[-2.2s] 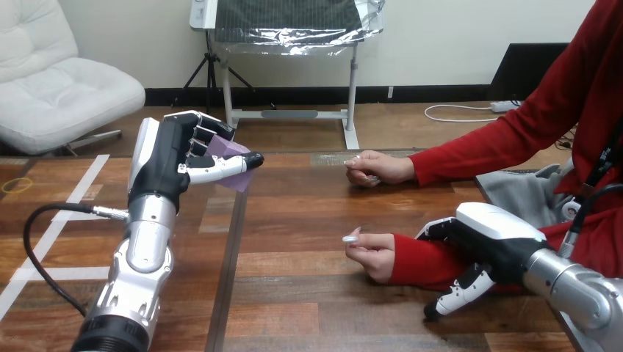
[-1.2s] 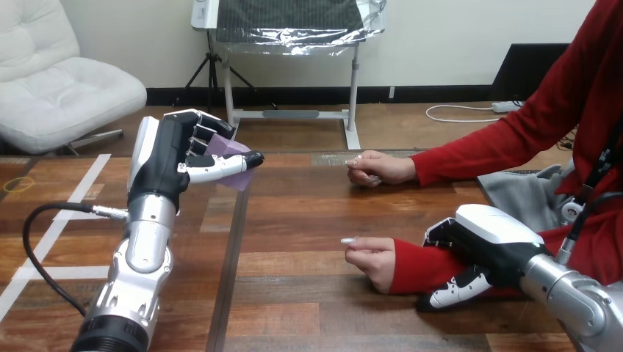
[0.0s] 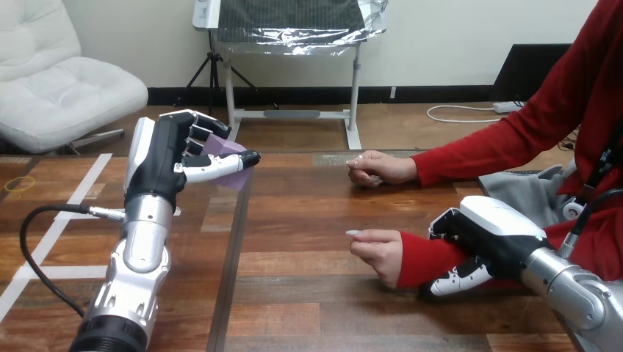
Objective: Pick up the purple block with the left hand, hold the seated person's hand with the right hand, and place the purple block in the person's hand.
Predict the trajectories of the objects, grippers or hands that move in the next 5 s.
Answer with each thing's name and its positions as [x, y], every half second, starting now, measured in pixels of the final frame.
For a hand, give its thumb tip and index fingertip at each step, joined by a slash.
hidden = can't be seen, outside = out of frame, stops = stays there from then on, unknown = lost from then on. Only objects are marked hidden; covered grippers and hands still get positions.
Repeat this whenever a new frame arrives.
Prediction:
purple block: [225, 161] [225, 161] [225, 161] [225, 161] [224, 164] [226, 170] [236, 173] [256, 169] [277, 165] [296, 162] [314, 161]
left robot hand: [258, 158]/[229, 133] [257, 157]/[228, 133] [257, 157]/[227, 133] [256, 157]/[226, 132] [255, 158]/[226, 135] [257, 164]/[228, 142] [267, 166]/[238, 145] [286, 161]/[257, 142] [306, 156]/[277, 138] [325, 155]/[296, 135] [343, 151]/[315, 132]
right robot hand: [421, 293]/[429, 236] [418, 286]/[431, 233] [417, 276]/[434, 226] [417, 264]/[438, 214] [418, 253]/[439, 204] [414, 243]/[436, 193] [409, 234]/[432, 184] [405, 229]/[428, 179] [399, 226]/[422, 176] [391, 226]/[415, 175] [385, 223]/[410, 173]
human hand on the left: [349, 233]/[357, 239] [350, 225]/[357, 232] [351, 215]/[358, 223] [353, 201]/[359, 210] [353, 190]/[359, 199] [350, 179]/[356, 189] [346, 171]/[352, 182] [343, 165]/[342, 184] [340, 155]/[323, 195] [336, 142]/[301, 210] [337, 133]/[304, 201]

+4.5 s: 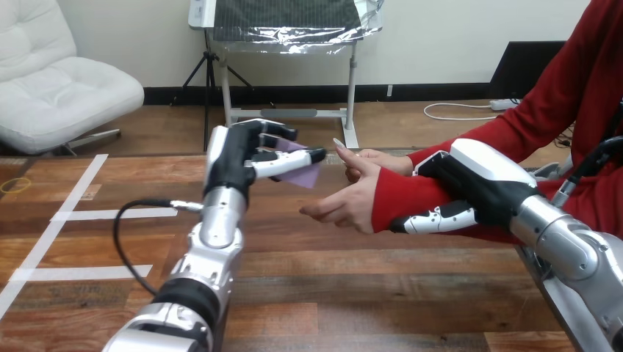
purple block: [296, 162] [314, 161] [324, 160] [327, 160] [328, 160] [329, 161] [332, 161] [334, 160] [334, 157] [331, 156] [330, 169]
left robot hand: [325, 155]/[296, 135] [343, 151]/[315, 132] [354, 151]/[325, 133] [356, 152]/[328, 134] [358, 152]/[329, 135] [359, 154]/[331, 136] [361, 155]/[334, 135] [360, 144]/[340, 129] [356, 125]/[345, 121] [332, 109]/[331, 107] [313, 108]/[316, 106]
right robot hand: [391, 226]/[415, 175] [385, 223]/[410, 173] [381, 220]/[407, 170] [380, 219]/[406, 168] [380, 218]/[407, 168] [381, 218]/[407, 167] [382, 219]/[407, 168] [381, 220]/[407, 167] [379, 220]/[406, 165] [380, 216]/[406, 162] [380, 214]/[399, 165]
human hand on the left: [336, 142]/[301, 210] [337, 133]/[304, 201] [337, 127]/[311, 190] [334, 131]/[313, 188] [330, 137]/[314, 189] [329, 141]/[316, 190] [330, 142]/[318, 191] [333, 140]/[319, 190] [338, 136]/[317, 188] [330, 135]/[317, 186] [327, 147]/[320, 197]

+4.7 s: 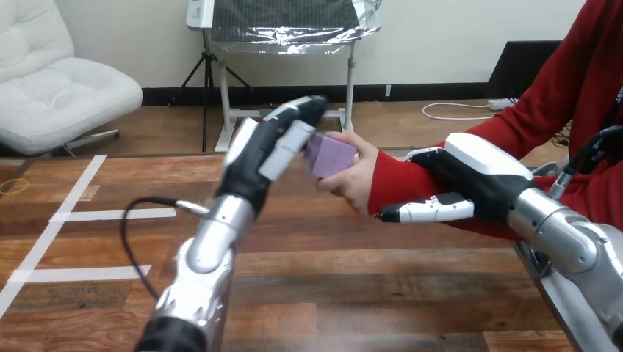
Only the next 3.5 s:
purple block: [330, 156] [331, 178] [332, 201] [342, 220] [357, 232] [363, 228] stops
left robot hand: [322, 103]/[326, 101] [306, 111]/[310, 109] [291, 118]/[294, 117] [271, 130]/[280, 127] [247, 143]/[266, 137] [217, 149]/[248, 144] [201, 152]/[238, 146] [196, 148]/[238, 138]
right robot hand: [381, 214]/[406, 160] [379, 214]/[394, 168] [377, 213]/[382, 175] [382, 211]/[384, 176] [390, 208]/[395, 172] [394, 203]/[401, 159] [401, 190]/[396, 142] [414, 191]/[384, 142]
human hand on the left: [327, 134]/[317, 185] [327, 156]/[322, 206] [328, 177]/[327, 227] [340, 197]/[337, 247] [357, 211]/[349, 262] [367, 208]/[353, 257] [371, 208]/[355, 257] [372, 209]/[356, 258]

